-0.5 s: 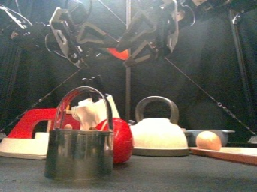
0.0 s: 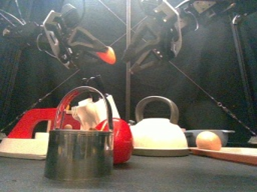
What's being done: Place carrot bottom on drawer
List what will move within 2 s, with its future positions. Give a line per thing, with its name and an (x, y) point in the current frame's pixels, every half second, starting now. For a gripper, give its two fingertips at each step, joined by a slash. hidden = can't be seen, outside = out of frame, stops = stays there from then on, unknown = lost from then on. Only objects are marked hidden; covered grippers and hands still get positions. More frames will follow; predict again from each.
orange toy carrot piece: (107, 55) (84, 83) hidden hidden hidden
left gripper: (107, 50)/(101, 59) (88, 79)/(82, 85) (88, 114)/(81, 118) (88, 115)/(81, 119) (89, 114)/(77, 119)
right gripper: (123, 60)/(131, 72) (133, 70)/(140, 78) (136, 74)/(143, 83) stops

